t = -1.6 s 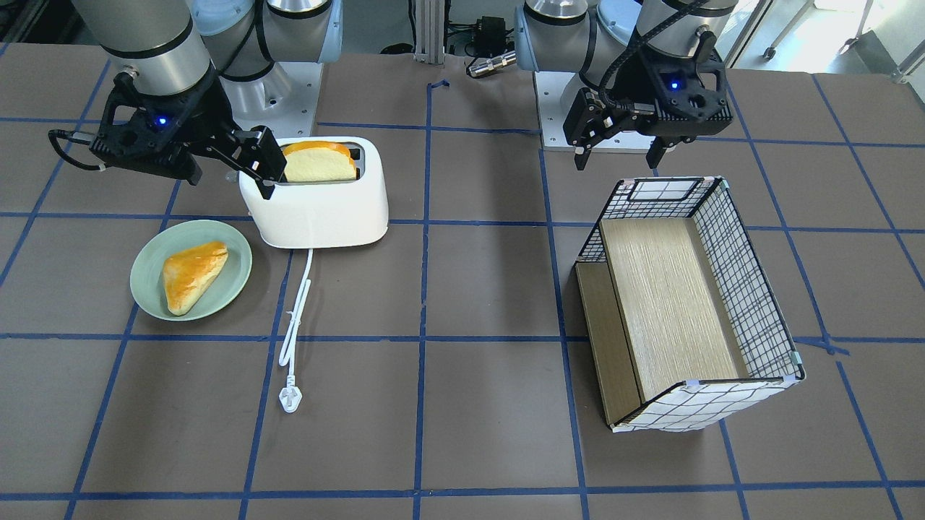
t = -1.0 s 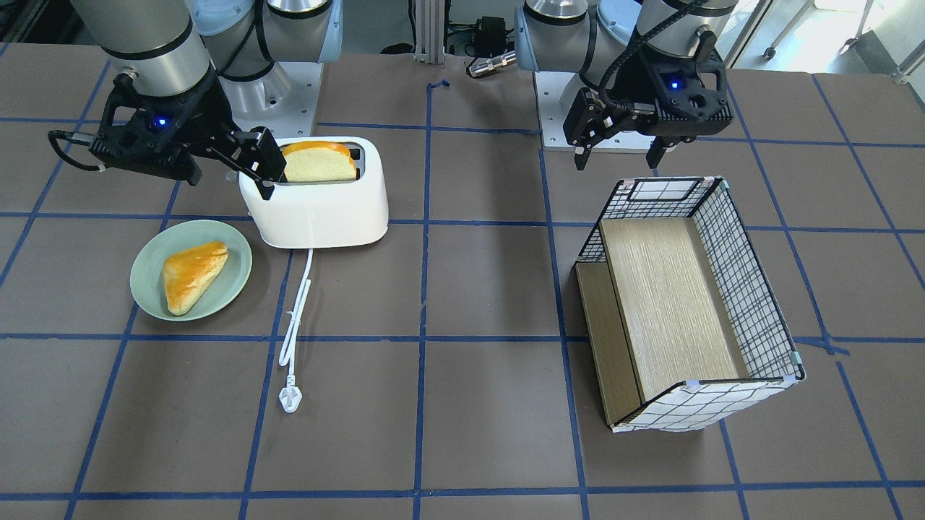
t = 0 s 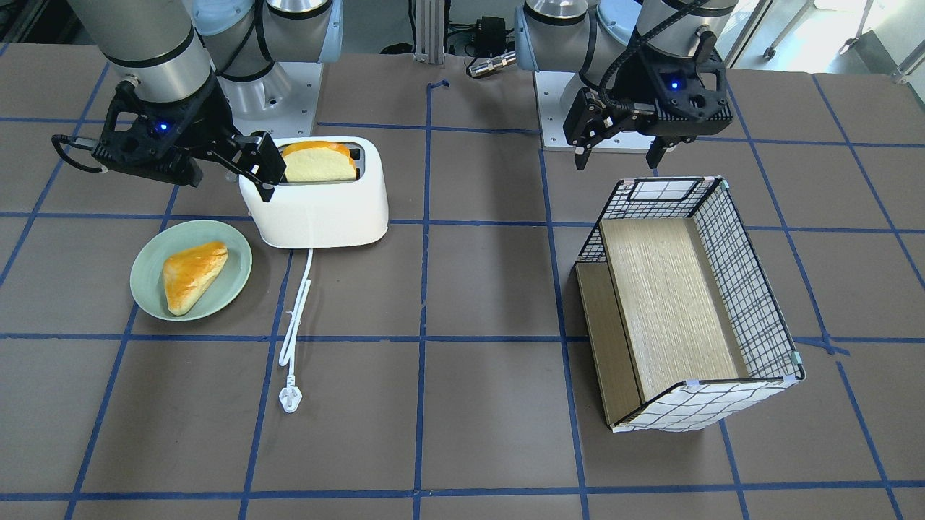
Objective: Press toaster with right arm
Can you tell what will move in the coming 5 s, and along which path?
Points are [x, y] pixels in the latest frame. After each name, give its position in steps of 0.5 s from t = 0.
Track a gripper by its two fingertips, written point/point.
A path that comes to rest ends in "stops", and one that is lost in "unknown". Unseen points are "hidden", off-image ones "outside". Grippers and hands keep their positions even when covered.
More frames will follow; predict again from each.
robot's right gripper: [268, 198]/[202, 183] [266, 200]/[199, 187] [251, 204]/[183, 192] [228, 208]/[176, 198] [178, 208]/[174, 208] [174, 205]/[174, 205] [190, 193]/[190, 193] [207, 165]/[207, 165] [224, 158]/[224, 158] stops

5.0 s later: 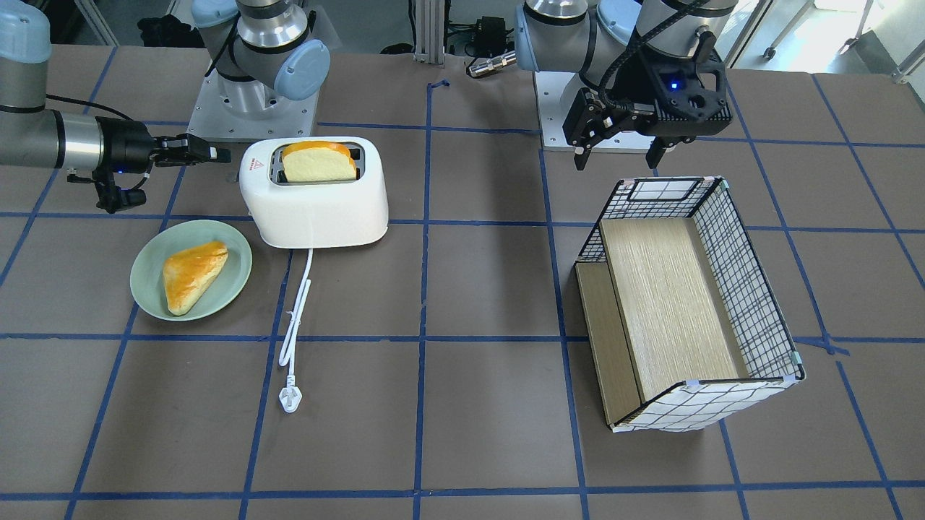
robot's right gripper: [230, 156]/[230, 156] [233, 157]/[233, 157] [232, 166]/[232, 166] [230, 162]/[230, 162] [230, 163]/[230, 163] [233, 166]/[233, 166] [234, 167]/[234, 167] [234, 174]/[234, 174] [238, 182]/[238, 182] stops

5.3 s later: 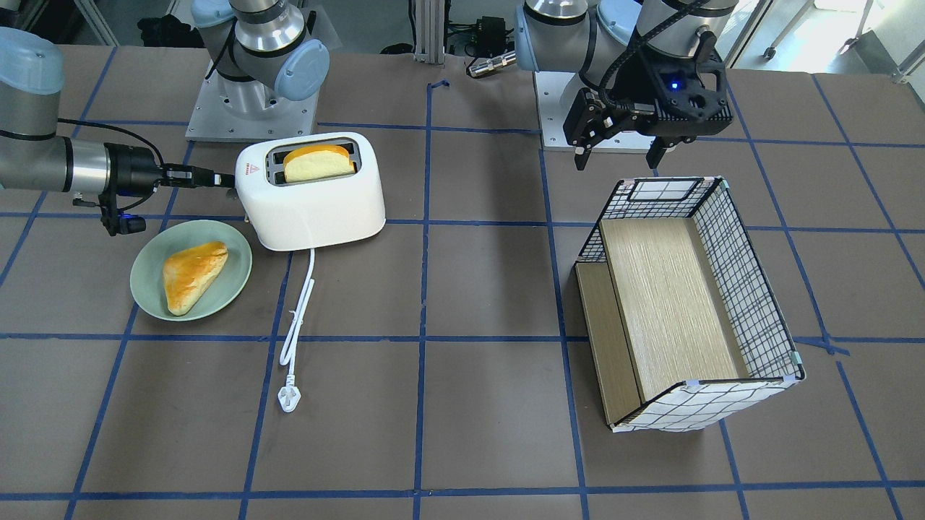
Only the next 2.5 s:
robot's right gripper: [233, 182]/[233, 182] [196, 169]/[192, 169] [134, 175]/[104, 166] [139, 215]/[85, 196] [253, 228]/[189, 212] [287, 207]/[222, 194]

